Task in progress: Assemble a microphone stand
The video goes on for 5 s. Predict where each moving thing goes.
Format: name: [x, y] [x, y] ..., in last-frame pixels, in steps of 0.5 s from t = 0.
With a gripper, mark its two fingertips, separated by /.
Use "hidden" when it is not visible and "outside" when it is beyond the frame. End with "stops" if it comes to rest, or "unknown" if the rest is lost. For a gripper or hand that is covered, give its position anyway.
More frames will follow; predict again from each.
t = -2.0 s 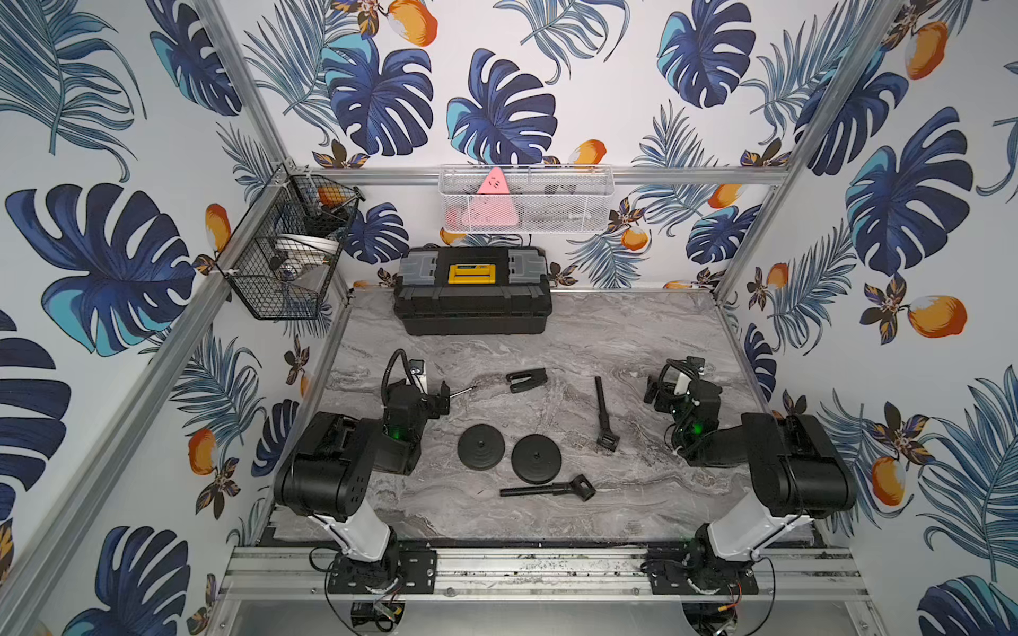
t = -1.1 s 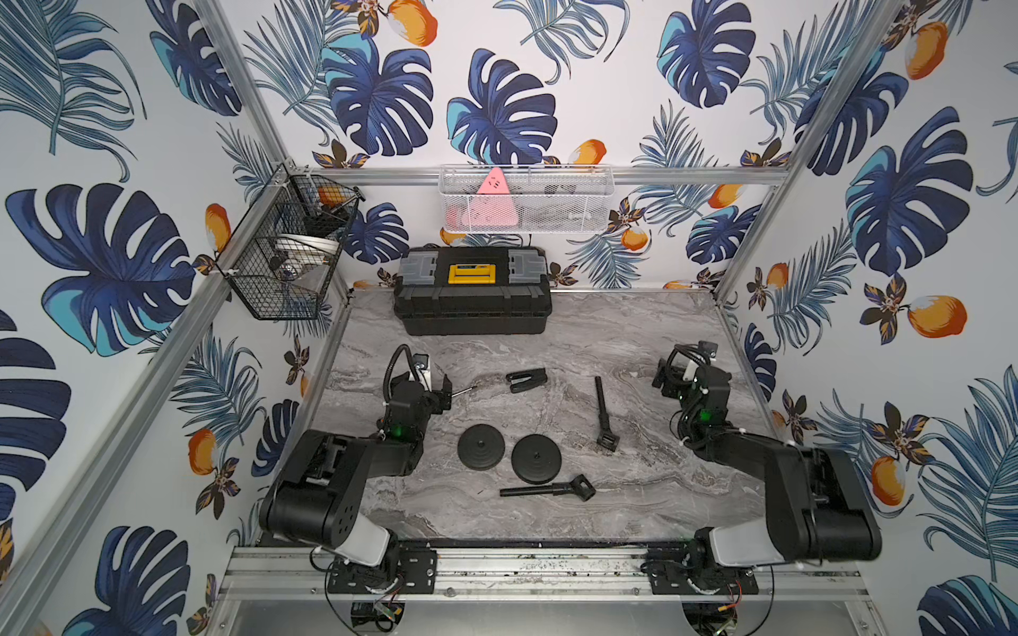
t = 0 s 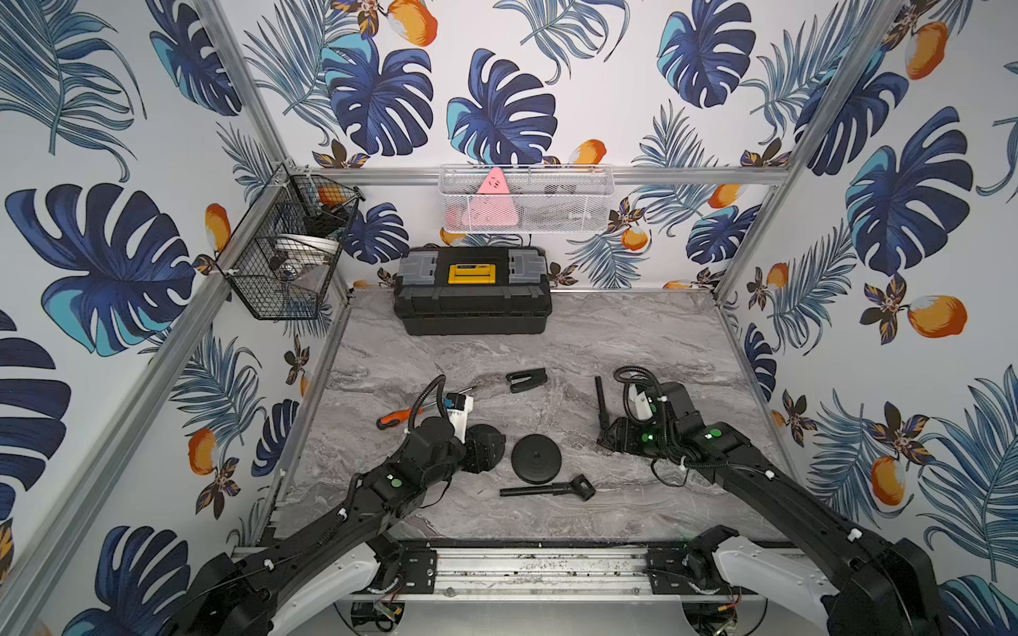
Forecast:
black round stand base: [536, 458] [536, 458] [536, 458] [536, 458] [536, 458] [537, 458] [537, 458] [554, 457] stops
robot's left gripper: [479, 435]/[505, 439] [485, 436]/[512, 440] [483, 442]/[511, 446] [483, 440]/[511, 444] [493, 455]/[522, 459] [504, 464]/[530, 465] [510, 468]/[536, 466] [530, 458]/[555, 456] [524, 460]/[549, 461] [525, 449]/[551, 459] [534, 446]/[561, 457]
robot's right gripper: [604, 435]/[624, 439] [601, 424]/[622, 427] [598, 414]/[614, 416] [598, 412]/[603, 412] [603, 394]/[610, 395] [605, 404]/[613, 404] [604, 405]/[611, 406] [601, 406]/[609, 407] [601, 422]/[608, 423] stops

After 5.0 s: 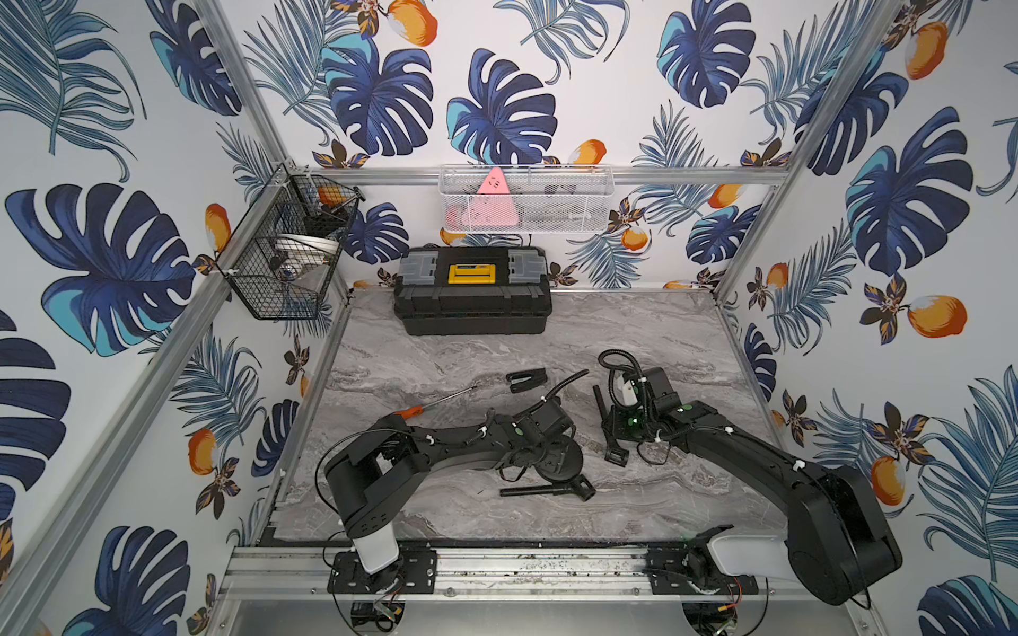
black round stand base: [558, 456] [562, 456] [563, 426] [563, 405] stops
black pole with microphone clip: [609, 426] [612, 425] [614, 422] [616, 392] [606, 354] [583, 313] [582, 307] [587, 318] [587, 321] [580, 307] [569, 311]
robot's left gripper: [534, 446]/[561, 457] [534, 445]/[559, 455] [538, 417]/[561, 422] [536, 386]/[572, 395] [515, 320]/[556, 331] [475, 293]/[516, 298] [526, 287]/[556, 292] [563, 323]/[586, 333] [577, 336]/[587, 341] [573, 329]/[578, 331] [558, 333]/[562, 336]
robot's right gripper: [604, 425]/[611, 426] [607, 424]/[614, 425] [607, 421]/[614, 422] [614, 401]/[621, 402] [599, 349]/[606, 344] [572, 303]/[577, 296] [588, 298]/[590, 294] [589, 323]/[590, 318] [585, 318]/[585, 314] [587, 331]/[594, 310] [606, 331]/[625, 310]

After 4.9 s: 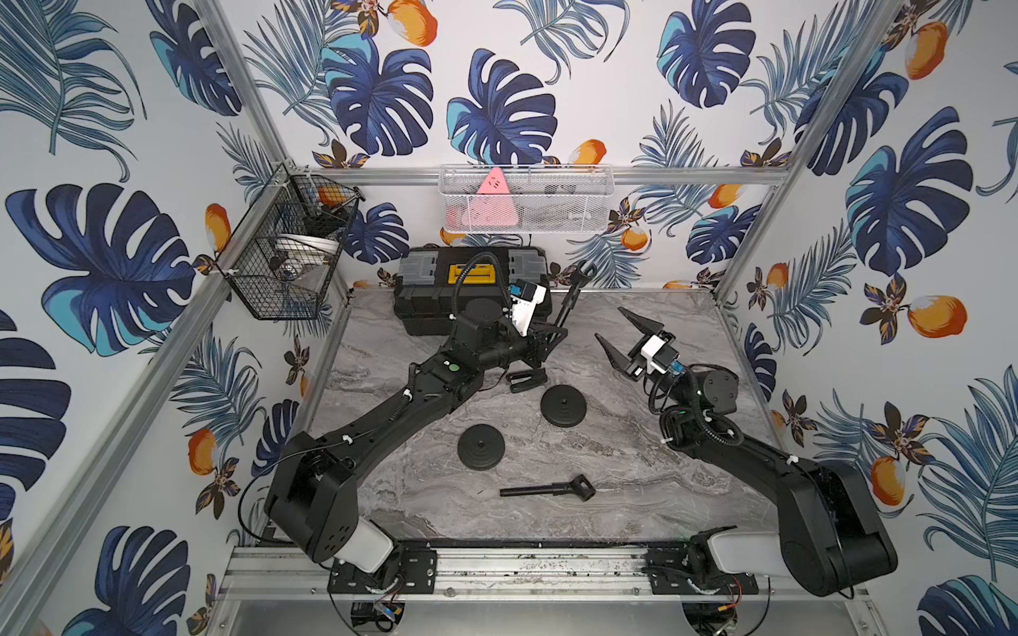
black pole with microphone clip: [569, 307] [565, 329] [566, 340] [573, 349] [581, 354] [587, 358] [593, 362] [599, 378] [593, 393] [589, 396] [584, 401]
robot's left gripper: [561, 329]/[566, 331] [557, 351]/[562, 354] [556, 366]/[561, 369] [559, 376]/[563, 379] [577, 382]/[581, 385] [584, 384]/[587, 387] [581, 379]/[592, 388] [549, 382]/[573, 396] [534, 391]/[560, 403] [522, 398]/[549, 411] [511, 406]/[539, 420]
robot's right gripper: [598, 333]/[619, 309] [609, 333]/[626, 324] [602, 363]/[619, 361] [604, 359]/[615, 361] [591, 352]/[597, 354] [590, 345]/[595, 348] [592, 348]/[595, 349] [600, 369]/[605, 367] [589, 386]/[594, 381] [583, 390]/[589, 385] [579, 396]/[584, 390]

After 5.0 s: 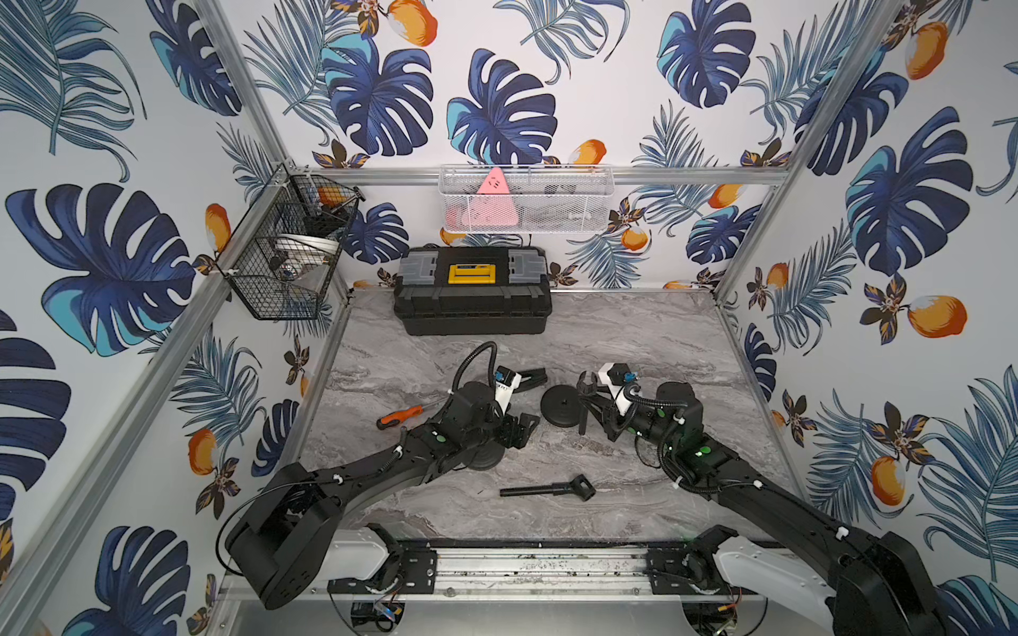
black pole with microphone clip: [584, 401] [581, 389] [578, 377] [576, 372] stops
robot's left gripper: [511, 406]/[539, 420] [511, 404]/[538, 418] [529, 386]/[553, 402] [538, 383]/[559, 402] [532, 378]/[552, 397] [536, 388]/[554, 408] [540, 384]/[557, 405] [543, 386]/[559, 407] [550, 388]/[562, 405] [559, 382]/[569, 397] [568, 382]/[574, 391]
robot's right gripper: [579, 396]/[584, 390] [569, 386]/[574, 380] [574, 368]/[580, 362] [572, 368]/[577, 363] [570, 369]/[575, 364] stops

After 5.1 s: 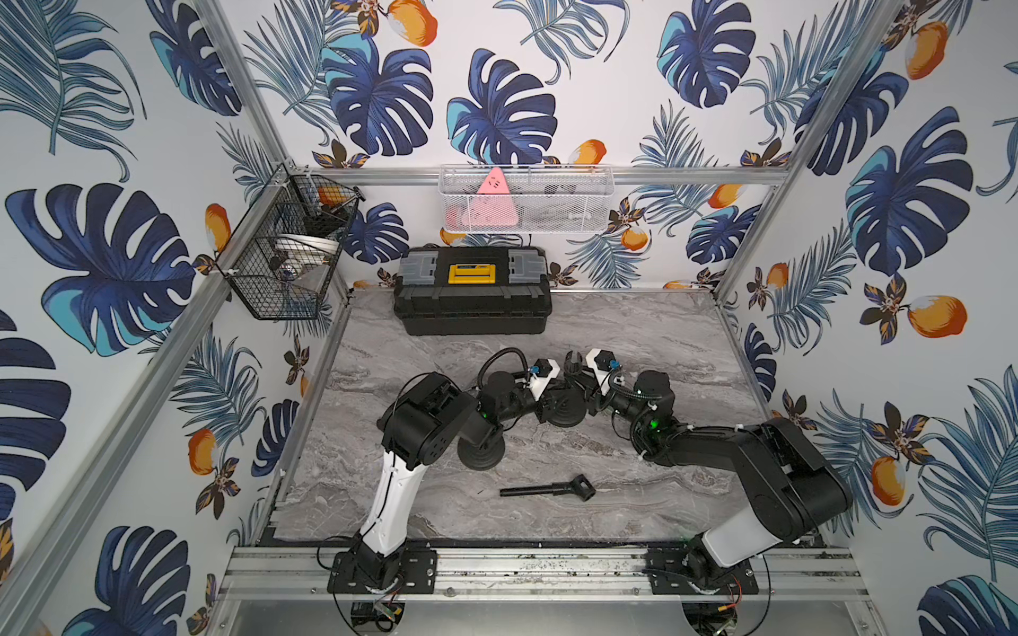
black round stand base: [563, 405] [565, 409] [565, 409] [565, 410] [568, 413] [565, 427] [566, 433] stops
black pole with microphone clip: [569, 375] [568, 374] [566, 375] [568, 377] [572, 381] [571, 394] [571, 401] stops
robot's left gripper: [569, 383]/[574, 391] [570, 384]/[574, 390] [569, 386]/[572, 391] [571, 388]/[574, 393] [575, 392]/[578, 398] [573, 406]/[576, 412] [574, 414]/[577, 420] stops
robot's right gripper: [565, 374]/[570, 368] [563, 386]/[579, 370] [577, 387]/[585, 372] [569, 389]/[575, 371] [568, 390]/[573, 373] [570, 401]/[577, 385] [568, 406]/[575, 389] [567, 405]/[569, 399] [561, 406]/[565, 399] [569, 407]/[576, 401] [566, 411]/[587, 395]

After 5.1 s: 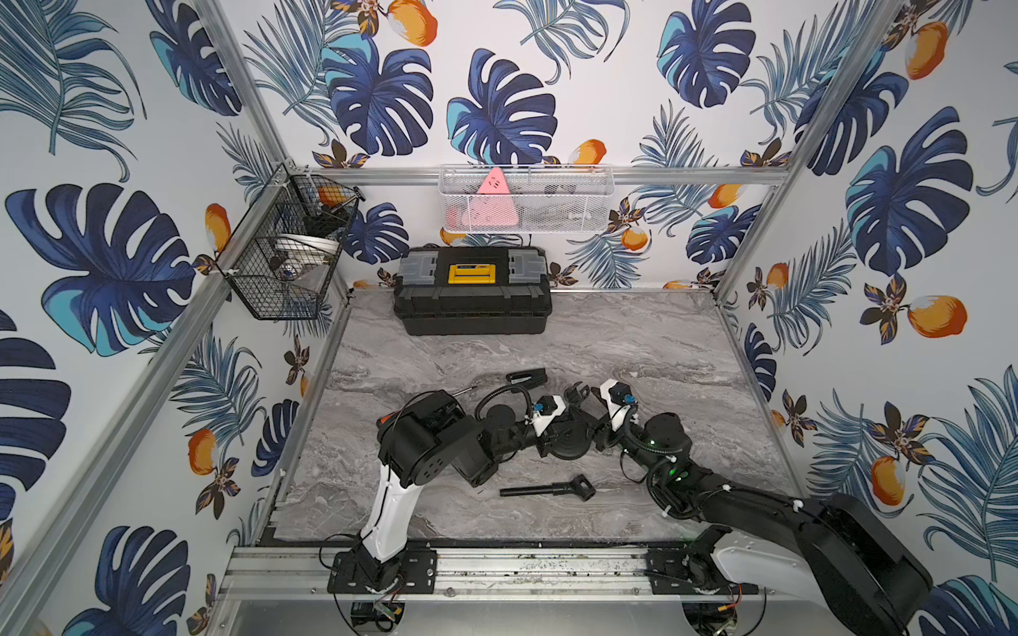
robot's right gripper: [571, 406]/[591, 391] [584, 413]/[594, 395] [575, 416]/[582, 397] [570, 408]/[573, 400] [565, 407]/[569, 400] [566, 407]/[573, 402] [572, 410]/[594, 394] [573, 419]/[582, 401] stops

